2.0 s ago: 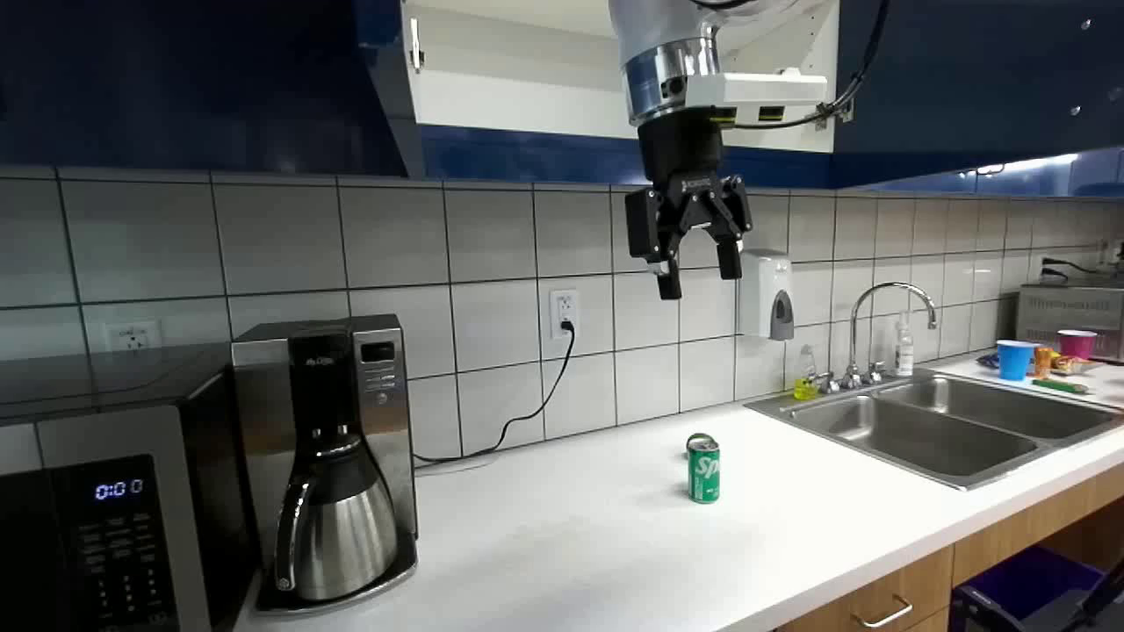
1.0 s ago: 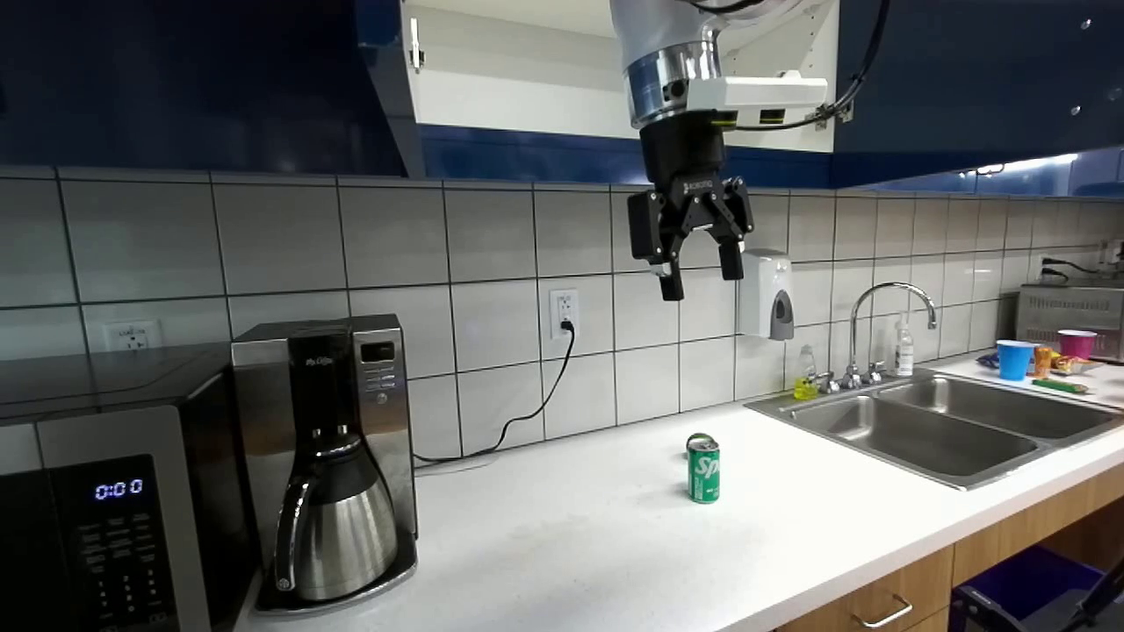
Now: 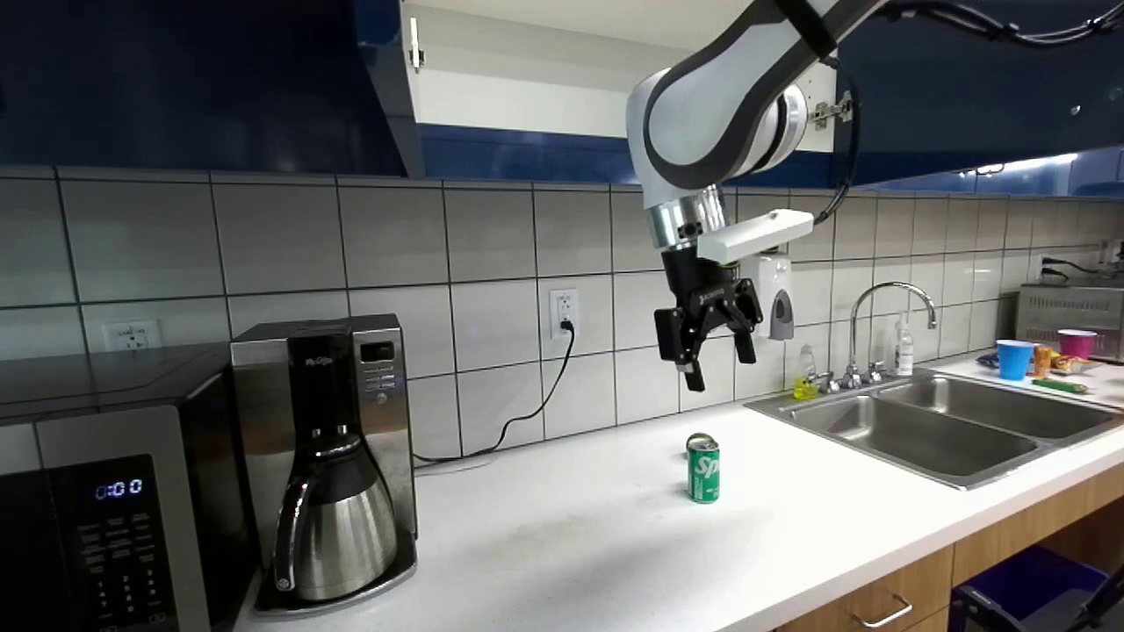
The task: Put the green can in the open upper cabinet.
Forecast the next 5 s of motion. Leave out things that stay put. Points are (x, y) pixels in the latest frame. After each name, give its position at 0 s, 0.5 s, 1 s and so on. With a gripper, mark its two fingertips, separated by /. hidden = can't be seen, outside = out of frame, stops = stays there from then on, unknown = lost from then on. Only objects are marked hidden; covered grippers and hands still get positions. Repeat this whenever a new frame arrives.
gripper: (744, 361)/(700, 387) (746, 400)/(702, 426) (748, 434)/(705, 463) (756, 461)/(712, 489) (761, 472)/(717, 497) (763, 469)/(722, 495) (745, 471)/(706, 496) (728, 471)/(689, 493) stops

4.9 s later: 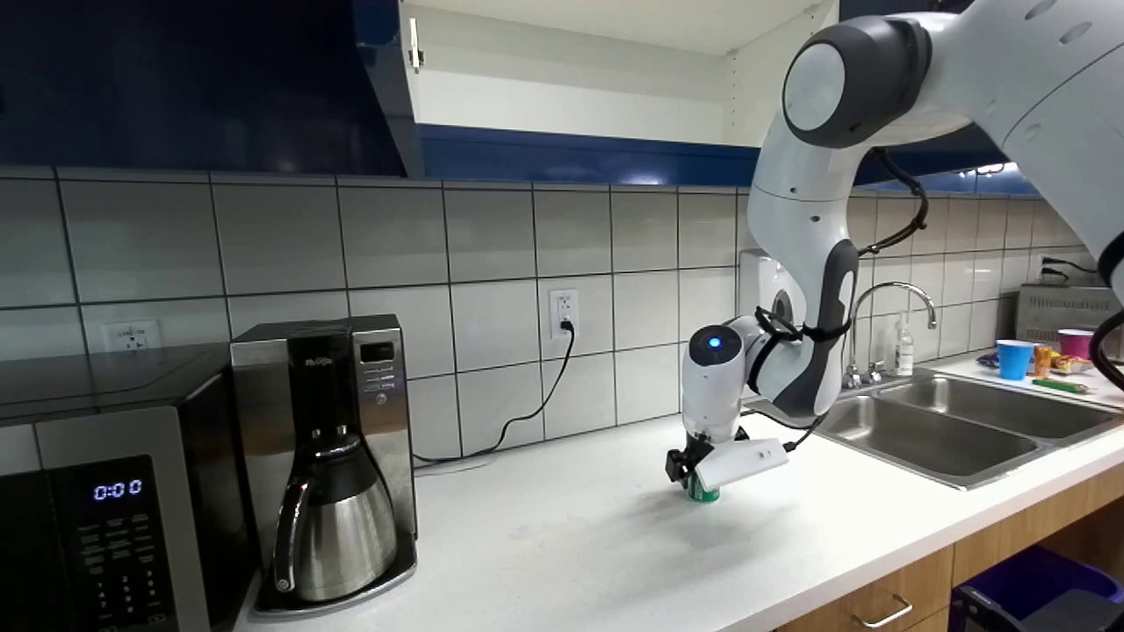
green soda can: (702, 470) (704, 467) (704, 467) (703, 467) (697, 467) (687, 458) (673, 438) (657, 401) (643, 365) (632, 335) (630, 300)
gripper: (727, 468)/(686, 486) (720, 471)/(692, 482) (719, 471)/(692, 482) (718, 471)/(691, 482) (712, 472)/(685, 483) (698, 462)/(671, 475) (688, 441)/(660, 455) (673, 401)/(645, 415) (660, 366)/(631, 380) (651, 335)/(619, 348) (650, 301)/(617, 314)

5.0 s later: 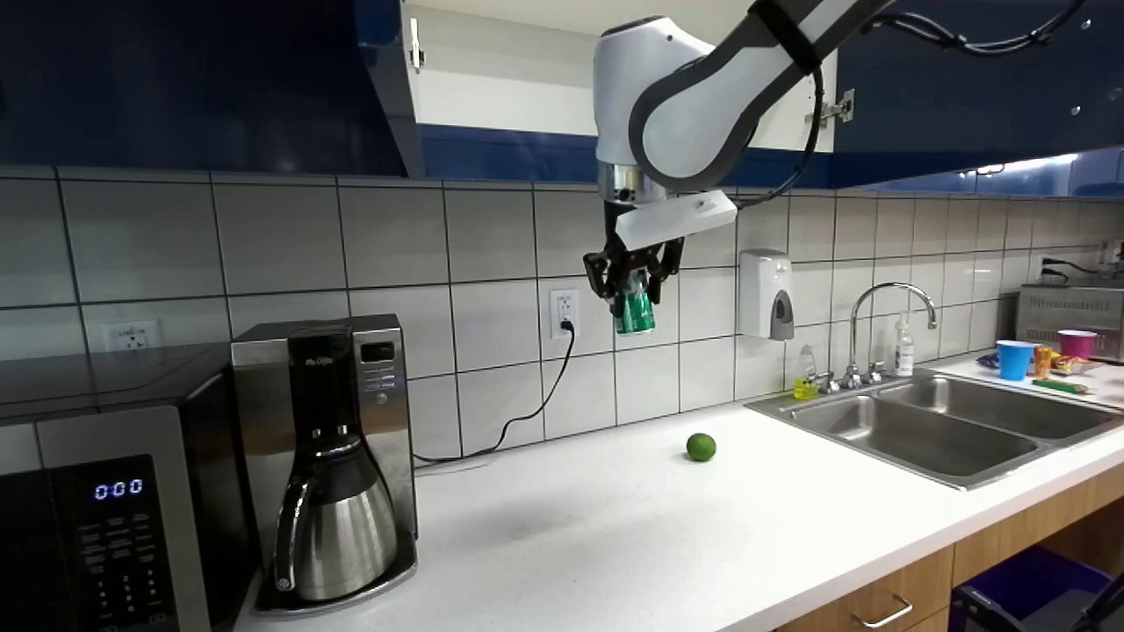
green soda can: (630, 300) (625, 248) (616, 199) (606, 150) (597, 117) (589, 88) (581, 65) (580, 76) (579, 87) (578, 96) (578, 100)
gripper: (650, 301)/(617, 314) (647, 249)/(612, 262) (636, 202)/(600, 215) (627, 150)/(590, 161) (618, 108)/(580, 117) (609, 82)/(571, 90) (601, 68)/(564, 76) (597, 77)/(561, 84) (597, 89)/(563, 96) (597, 104)/(563, 111) (596, 108)/(563, 115)

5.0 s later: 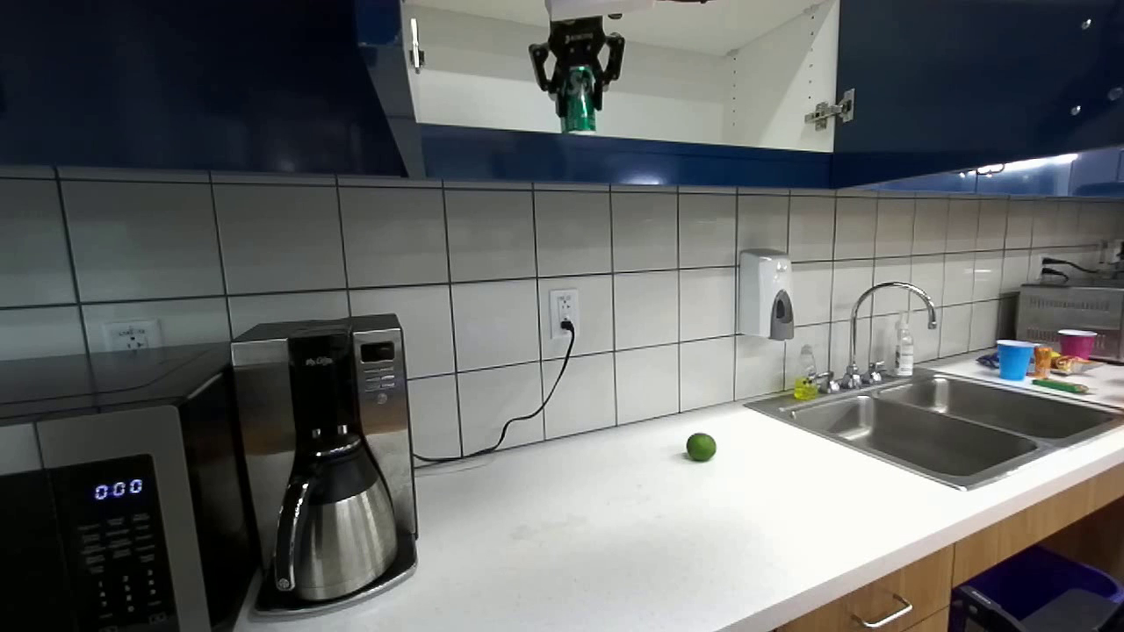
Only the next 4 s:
gripper: (596, 108)/(563, 115) (602, 103)/(557, 112) (605, 99)/(555, 109) (605, 91)/(554, 98) (619, 79)/(563, 84) (644, 91)/(586, 100) (673, 142)/(615, 157) (700, 192)/(643, 214) (706, 199)/(650, 222)

